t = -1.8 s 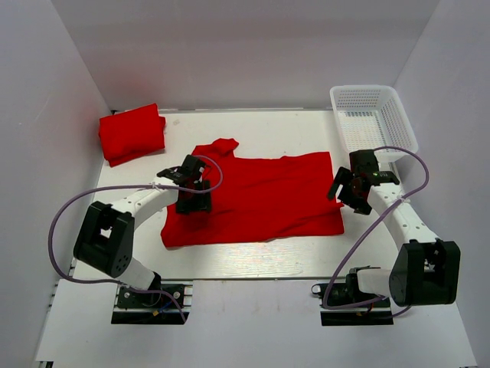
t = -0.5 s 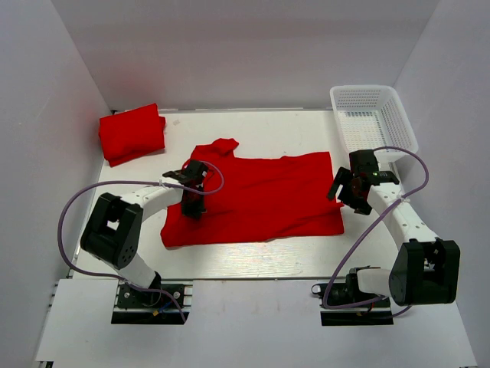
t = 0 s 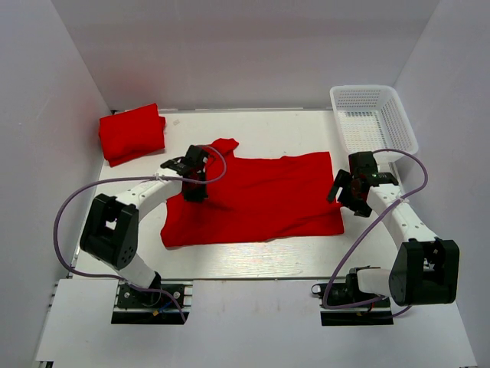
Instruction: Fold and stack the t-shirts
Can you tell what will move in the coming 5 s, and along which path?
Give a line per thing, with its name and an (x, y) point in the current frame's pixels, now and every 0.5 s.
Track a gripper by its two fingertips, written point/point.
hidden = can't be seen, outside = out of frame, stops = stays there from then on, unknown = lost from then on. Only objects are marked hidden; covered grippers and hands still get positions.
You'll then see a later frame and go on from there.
robot's left gripper: (201, 201)/(201, 201) (212, 182)/(212, 182) (216, 171)/(227, 175) (207, 147)/(229, 151) (201, 139)/(222, 142) (207, 152)/(226, 160) (207, 151)/(226, 157) (204, 145)/(222, 149) (217, 145)/(218, 145) (218, 144)/(218, 144) (213, 139)/(213, 139)
robot's right gripper: (332, 202)/(355, 212) (332, 202)/(355, 212) (332, 202)/(355, 212) (328, 178)/(351, 186) (309, 147)/(331, 153) (308, 147)/(330, 154) (308, 147)/(329, 154) (307, 149)/(328, 155) (306, 149)/(327, 155) (307, 150)/(329, 155) (302, 145)/(323, 153)

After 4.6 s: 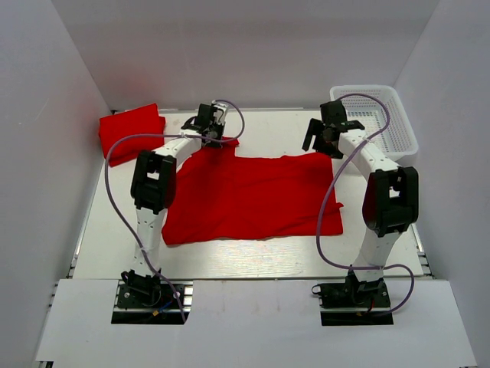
red t-shirt: (251, 196) (251, 195) (251, 195) (251, 195) (250, 195) (249, 195) (248, 196) (248, 202) (249, 207) stops
robot's left gripper: (217, 144)/(217, 144) (212, 138)/(212, 138) (208, 143)/(208, 143) (208, 147)/(208, 147) (208, 149)/(208, 149) (207, 151)/(207, 151) (196, 145)/(196, 145) (185, 183)/(185, 183) (181, 206)/(181, 206) (183, 231)/(183, 231) (185, 231)/(185, 231)
robot's right gripper: (307, 150)/(329, 156) (301, 145)/(321, 152) (303, 148)/(322, 157) (303, 148)/(321, 157) (304, 147)/(319, 155) (313, 153)/(313, 153) (319, 164)/(319, 164) (323, 166)/(323, 166) (323, 169)/(323, 169) (326, 185)/(326, 185) (318, 192)/(342, 200)

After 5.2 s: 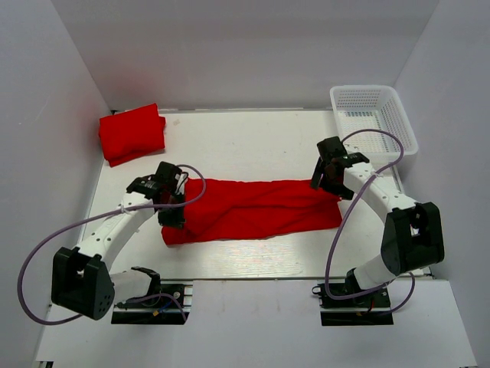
red t-shirt: (249, 209) (249, 209) (249, 209) (249, 209) (249, 209) (248, 209) (247, 207) (247, 208) (247, 208) (248, 208) (252, 187)
robot's left gripper: (182, 228)/(182, 228) (166, 212)/(192, 209) (173, 198)/(197, 196) (175, 185)/(194, 182) (183, 190)/(190, 190) (186, 180)/(186, 180) (182, 176)/(183, 176) (162, 175)/(186, 172) (185, 173)/(206, 169) (195, 212)/(215, 206) (211, 155)/(229, 148)
robot's right gripper: (319, 189)/(342, 197) (319, 190)/(343, 197) (318, 188)/(342, 194) (318, 185)/(342, 191) (319, 185)/(343, 191) (319, 185)/(343, 191) (319, 185)/(343, 191) (314, 183)/(338, 188) (307, 188)/(330, 192) (294, 194)/(316, 197) (286, 206)/(308, 206)

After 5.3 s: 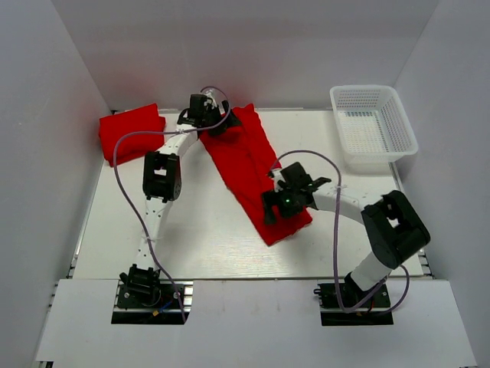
red t-shirt: (255, 173) (244, 177) (244, 177) (244, 177) (244, 177) (244, 177) (244, 178) (244, 182) (245, 179) (243, 165) (243, 162)
robot's left gripper: (227, 131)/(241, 125) (241, 127)/(255, 123) (221, 109)/(241, 107) (192, 203)/(215, 200) (204, 245)/(227, 247) (208, 243)/(229, 246) (222, 242)/(222, 242) (215, 247)/(215, 247) (219, 231)/(219, 231) (215, 190)/(215, 190) (217, 169)/(217, 169)
robot's right gripper: (264, 223)/(282, 215) (234, 240)/(245, 227) (235, 208)/(253, 195) (263, 220)/(286, 215) (264, 236)/(287, 232) (264, 244)/(285, 239) (267, 241)/(267, 241) (275, 253)/(275, 253) (269, 233)/(269, 233) (267, 191)/(267, 191) (268, 175)/(268, 175)

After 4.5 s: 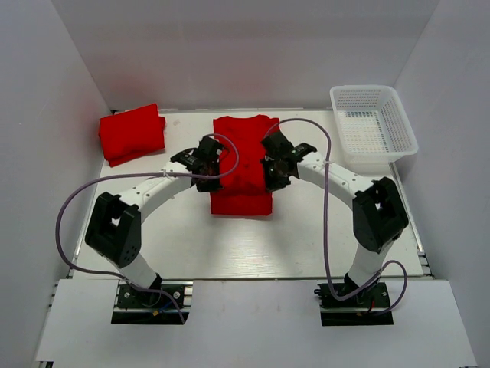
robot's left gripper: (215, 190)/(215, 190) (217, 169)/(217, 169) (216, 170)/(216, 170) (199, 160)/(222, 160) (183, 178)/(207, 176) (183, 190)/(207, 188) (190, 189)/(213, 188) (199, 192)/(220, 192) (209, 195)/(219, 195) (215, 202)/(215, 202) (210, 199)/(210, 199)
robot's right gripper: (267, 191)/(267, 191) (268, 175)/(268, 175) (269, 173)/(269, 173) (260, 160)/(280, 159) (247, 174)/(264, 168) (232, 166)/(249, 161) (249, 162)/(269, 158) (264, 195)/(285, 194) (265, 202)/(271, 202) (267, 203)/(267, 203) (275, 204)/(275, 204)

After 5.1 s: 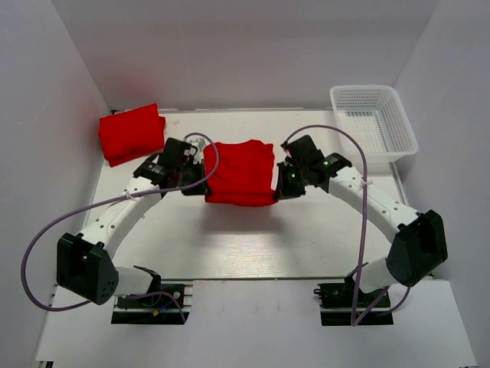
red t-shirt: (240, 173) (238, 169) (237, 166) (237, 165) (237, 165) (237, 164) (235, 161) stops
robot's left gripper: (210, 192)/(210, 192) (211, 159)/(211, 159) (213, 150)/(213, 150) (197, 142)/(218, 138) (202, 142)/(223, 145) (205, 147)/(225, 151) (201, 144)/(221, 143) (192, 138)/(214, 136) (198, 154)/(218, 153) (199, 160)/(218, 160) (215, 159)/(215, 159)
robot's right gripper: (275, 198)/(275, 198) (270, 161)/(270, 161) (269, 153)/(269, 153) (257, 140)/(276, 143) (264, 143)/(285, 144) (268, 149)/(288, 149) (269, 148)/(290, 149) (271, 152)/(292, 153) (272, 153)/(293, 154) stops

